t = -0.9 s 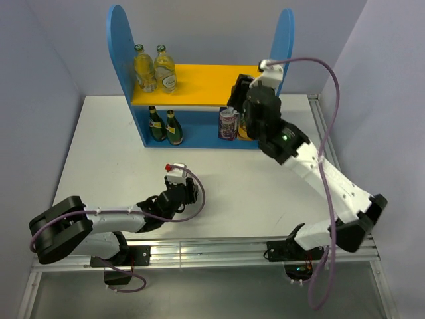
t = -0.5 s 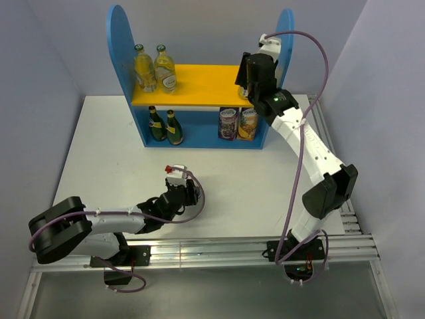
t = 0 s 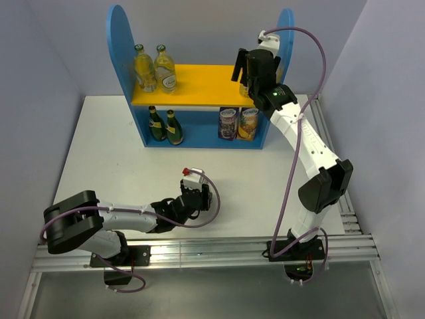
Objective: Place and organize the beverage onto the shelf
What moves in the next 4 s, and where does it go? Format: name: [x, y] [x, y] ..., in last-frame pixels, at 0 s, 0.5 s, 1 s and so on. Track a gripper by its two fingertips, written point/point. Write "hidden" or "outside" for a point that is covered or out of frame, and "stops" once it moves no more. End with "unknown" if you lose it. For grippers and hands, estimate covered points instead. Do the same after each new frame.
robot's left gripper: [199, 190]/[211, 193] [199, 184]/[211, 188] [198, 139]/[211, 142] [210, 77]/[225, 79] [222, 78]/[236, 80] [214, 78]/[239, 82] [199, 96]/[227, 100] [170, 176]/[195, 178] [151, 180]/[175, 177]
robot's right gripper: [239, 68]/[261, 73] [237, 79]/[262, 84] [245, 105]/[268, 112] [234, 176]/[253, 177] [236, 186]/[255, 188] [236, 189]/[255, 191] [239, 189]/[258, 191] [247, 169]/[267, 169] [256, 159]/[278, 159]

